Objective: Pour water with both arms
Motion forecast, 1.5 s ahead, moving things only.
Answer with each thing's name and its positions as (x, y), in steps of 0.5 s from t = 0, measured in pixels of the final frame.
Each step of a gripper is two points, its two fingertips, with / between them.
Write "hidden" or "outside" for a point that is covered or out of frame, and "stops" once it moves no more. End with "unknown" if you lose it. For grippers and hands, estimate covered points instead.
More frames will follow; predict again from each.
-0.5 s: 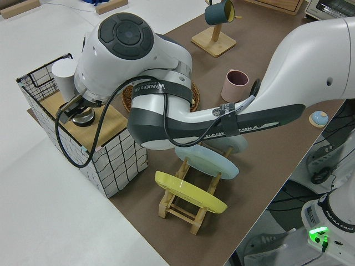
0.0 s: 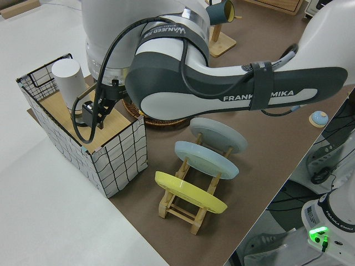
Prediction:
robot's left gripper: (127, 102)/(100, 125) (154, 64)/(129, 85) (176, 47)/(153, 65) (196, 30)/(174, 44)

